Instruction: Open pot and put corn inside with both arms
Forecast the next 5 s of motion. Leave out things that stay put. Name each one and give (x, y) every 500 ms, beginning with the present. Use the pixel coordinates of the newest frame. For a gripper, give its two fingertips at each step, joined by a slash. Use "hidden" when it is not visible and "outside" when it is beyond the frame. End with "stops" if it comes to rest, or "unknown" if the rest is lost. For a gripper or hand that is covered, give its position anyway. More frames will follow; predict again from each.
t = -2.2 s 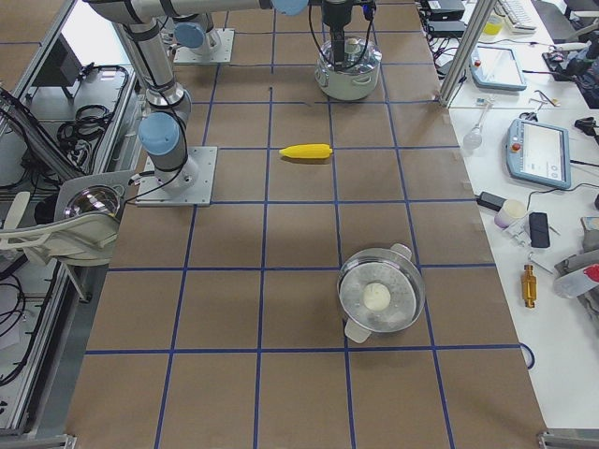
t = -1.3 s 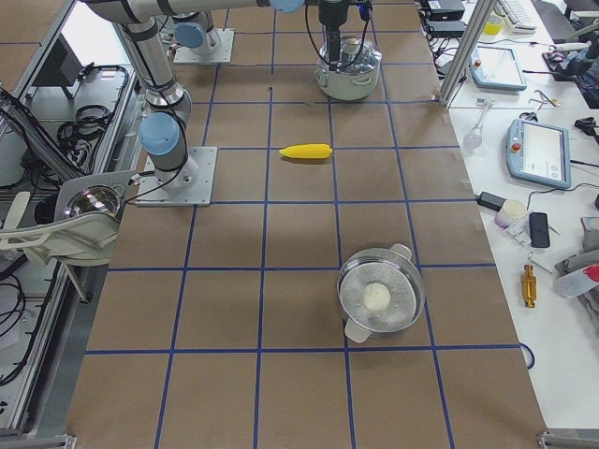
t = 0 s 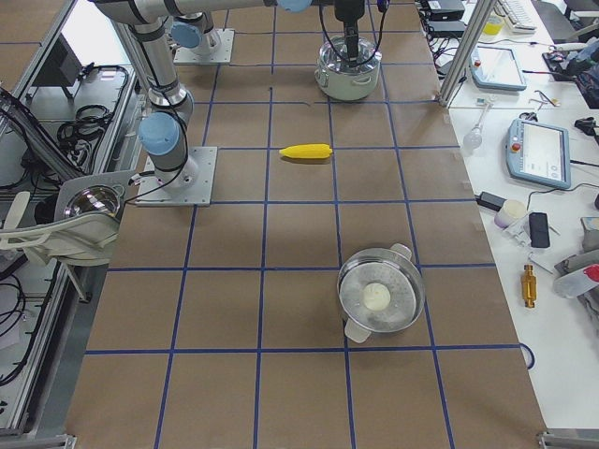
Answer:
glass pot lid: (349, 51) (349, 51) (349, 51) (349, 50) (351, 45) (352, 40) (347, 31) (341, 26) (334, 21) (331, 24) (328, 27)
left gripper: (352, 65)/(352, 60) (349, 71)/(349, 65) (348, 77)/(348, 71) (350, 81)/(350, 76) (350, 81)/(350, 75) (349, 80)/(349, 75) (347, 84)/(347, 78) (344, 91)/(344, 85) (342, 98)/(342, 91) (328, 125)/(328, 118) (315, 151)/(315, 143)
right gripper: (349, 38)/(349, 34) (350, 43)/(350, 39) (350, 47)/(350, 42) (350, 46)/(350, 41) (352, 40)/(352, 36) (353, 35)/(353, 30) (348, 25)/(348, 21) (342, 20)/(342, 15) (335, 15)/(335, 10) (332, 17)/(332, 13) (330, 20)/(330, 15)

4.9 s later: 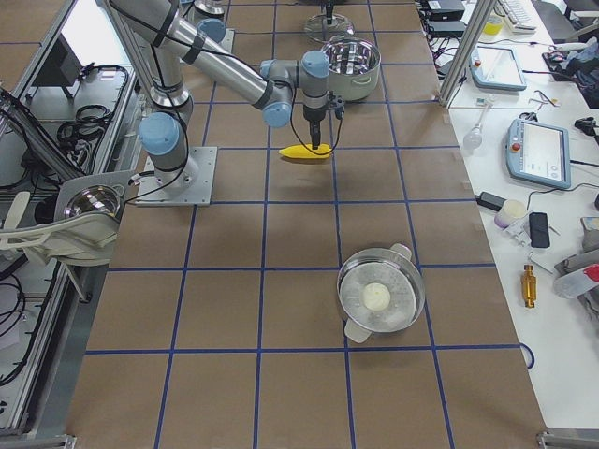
yellow corn cob: (306, 152) (306, 152) (312, 147) (320, 143) (343, 106) (354, 71) (352, 51) (349, 52) (349, 59) (348, 66) (348, 68)
left gripper: (315, 150)/(315, 142) (311, 156)/(311, 148) (317, 153)/(317, 145) (323, 148)/(323, 141) (347, 111)/(347, 104) (359, 76)/(359, 69) (356, 56)/(356, 50) (353, 56)/(353, 50) (355, 60)/(355, 54) (356, 64)/(356, 58) (351, 67)/(351, 60)

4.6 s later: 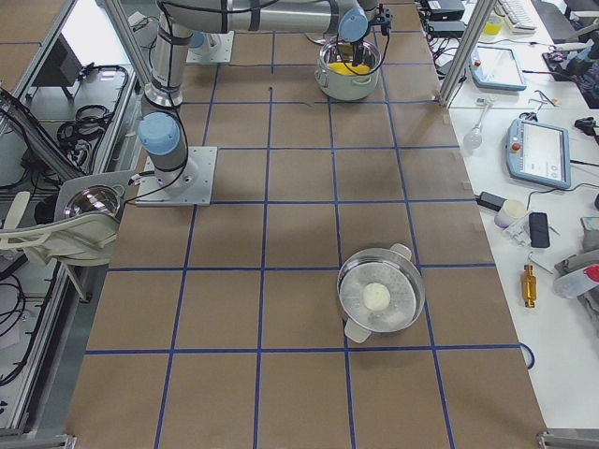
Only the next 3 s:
left gripper: (357, 65)/(357, 59) (349, 67)/(349, 61) (341, 69)/(341, 63) stops

